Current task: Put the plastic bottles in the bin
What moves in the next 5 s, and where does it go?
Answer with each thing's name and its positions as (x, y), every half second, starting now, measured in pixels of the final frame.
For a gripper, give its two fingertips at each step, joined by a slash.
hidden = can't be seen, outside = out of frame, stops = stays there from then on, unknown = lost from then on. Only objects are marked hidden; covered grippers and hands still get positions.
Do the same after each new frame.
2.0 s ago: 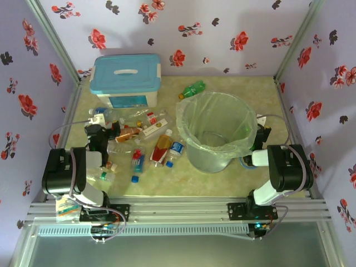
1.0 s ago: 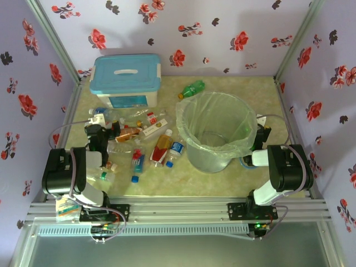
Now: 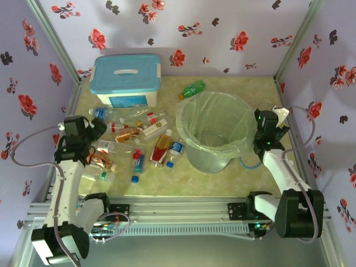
clear bottle with red and white label: (113, 147) (113, 147) (113, 147) (114, 146) (118, 146) (133, 127) (148, 109) (160, 98) (167, 100) (174, 83) (195, 71)
robot's left gripper: (81, 138)/(95, 122) (83, 168)/(92, 149) (102, 156)/(109, 140) (111, 150)/(113, 134) (118, 147)/(120, 136) (116, 141)/(118, 131) (130, 104)/(138, 99) (166, 107)/(172, 108) (168, 105)/(174, 107) (164, 100)/(176, 104) (147, 105)/(163, 107)
robot's right gripper: (264, 113)/(282, 124) (281, 113)/(301, 128) (275, 106)/(297, 120) (273, 108)/(296, 121) (274, 109)/(297, 121) (272, 109)/(295, 121) (247, 84)/(266, 89) (176, 79)/(190, 75) (159, 84)/(168, 83) (160, 77)/(165, 77) (192, 41)/(200, 42)

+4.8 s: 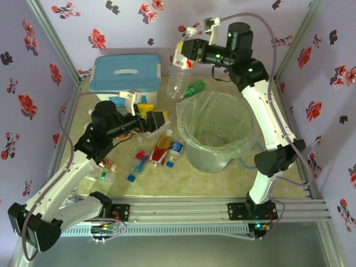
clear bottle with red and white label: (182, 65) (215, 80) (226, 121) (217, 131) (212, 138) stops
clear bottle with white and orange label: hidden hidden hidden hidden hidden hidden hidden (157, 107) (146, 117) (152, 115) (153, 108)
robot's left gripper: (152, 103)/(165, 108) (152, 106)/(168, 104) (167, 104)/(181, 103) (175, 108)/(190, 107) (178, 110)/(192, 110) (181, 111)/(191, 111) (175, 94)/(186, 93) (139, 97)/(151, 97) (140, 108)/(149, 111) (146, 105)/(154, 108) (146, 103)/(155, 106)
robot's right gripper: (178, 46)/(185, 47) (216, 65)/(226, 65) (220, 108)/(230, 108) (222, 113)/(239, 114) (223, 111)/(241, 111) (228, 109)/(246, 109) (228, 107)/(246, 107) (194, 96)/(209, 94) (156, 97)/(169, 95) (149, 96)/(161, 96) (147, 99)/(156, 99)

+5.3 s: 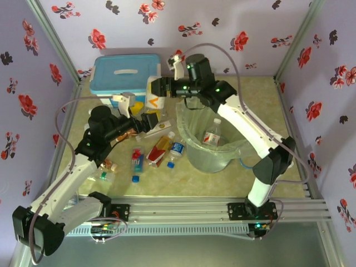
clear bottle with white and orange label: (154, 100) (216, 69) (230, 119) (228, 131) (226, 139) stops
square clear bottle with cream label: (157, 129) (157, 129) (157, 129) (157, 129) (157, 129) (156, 128) (156, 128) (156, 107) (149, 103) (155, 107) (160, 97)
robot's left gripper: (142, 102)/(157, 108) (135, 115)/(153, 116) (135, 120)/(152, 122) (143, 117)/(159, 122) (146, 120)/(160, 127) (147, 123)/(160, 131) (150, 124)/(158, 130) (147, 105)/(156, 110) (137, 101)/(147, 104) (149, 106)/(158, 109) (144, 104)/(162, 110)
robot's right gripper: (150, 87)/(160, 86) (213, 51)/(226, 52) (225, 103)/(239, 103) (225, 116)/(239, 118) (224, 114)/(242, 116) (225, 102)/(243, 105) (226, 102)/(245, 105) (223, 95)/(240, 97) (167, 83)/(184, 81) (151, 90)/(165, 88) (153, 87)/(163, 86)

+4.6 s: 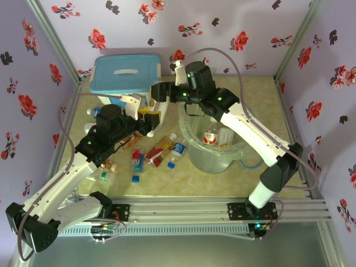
square clear bottle with cream label: (157, 108) (161, 92) (182, 82) (217, 89) (221, 119) (223, 135) (224, 136) stops
robot's left gripper: (149, 106)/(158, 109) (143, 106)/(162, 111) (134, 113)/(153, 116) (127, 126)/(147, 124) (129, 125)/(149, 123) (129, 125)/(149, 123) (128, 125)/(148, 123) (126, 126)/(146, 123) (143, 129)/(160, 130) (151, 144)/(166, 148) (152, 149)/(166, 153)
robot's right gripper: (151, 90)/(163, 88) (154, 85)/(164, 84) (182, 50)/(193, 50) (221, 63)/(233, 64) (222, 101)/(234, 102) (219, 122)/(230, 124) (214, 125)/(232, 129) (215, 111)/(234, 114) (221, 105)/(240, 107) (225, 106)/(245, 109) (226, 106)/(246, 109)

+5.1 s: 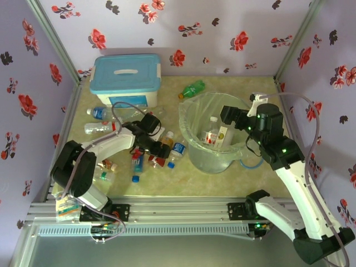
bottle with red and gold label: (161, 151) (162, 151) (159, 141) (157, 131) (156, 124) (158, 119) (160, 116) (159, 113) (169, 97) (199, 80) (217, 115)
robot's left gripper: (152, 149)/(167, 152) (154, 146)/(167, 150) (156, 148)/(167, 151) (152, 139)/(163, 142) (144, 122)/(155, 123) (147, 118)/(157, 119) (152, 116)/(161, 119) (152, 116)/(164, 120) (144, 120)/(162, 125) (151, 132)/(169, 135) (158, 135)/(175, 137)
robot's right gripper: (227, 107)/(247, 110) (229, 108)/(249, 111) (230, 109)/(250, 113) (227, 105)/(248, 108) (195, 87)/(213, 86) (159, 91)/(175, 88) (152, 95)/(162, 93) (155, 94)/(160, 93) (156, 70)/(161, 69) (217, 46)/(223, 47) (222, 92)/(228, 93)

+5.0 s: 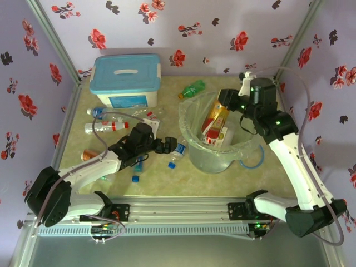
clear bottle with red and white label: (210, 139) (211, 139) (213, 139) (215, 140) (217, 141) (216, 140) stops
bottle with red and gold label: (217, 115) (206, 119) (209, 135) (207, 138) (206, 141) (204, 140) stops
small bottle with blue label and cap: (177, 152) (177, 152) (177, 152) (177, 152) (177, 152) (177, 152) (177, 152) (174, 147) (166, 135) (159, 123) (154, 116)
robot's left gripper: (158, 135)/(175, 137) (163, 136)/(179, 138) (168, 132)/(184, 134) (170, 132)/(186, 134) (171, 131)/(187, 134) (168, 132)/(184, 135) (162, 140)/(179, 141) (166, 153)/(181, 154) (169, 154)/(179, 154) (164, 142)/(173, 141) (147, 118)/(155, 118)
robot's right gripper: (222, 92)/(228, 93) (209, 98)/(214, 99) (208, 117)/(214, 118) (203, 119)/(209, 120) (204, 122)/(218, 122) (202, 133)/(207, 132) (206, 117)/(216, 118) (220, 105)/(233, 106) (224, 107)/(237, 108) (217, 101)/(228, 102) (166, 100)/(181, 97)

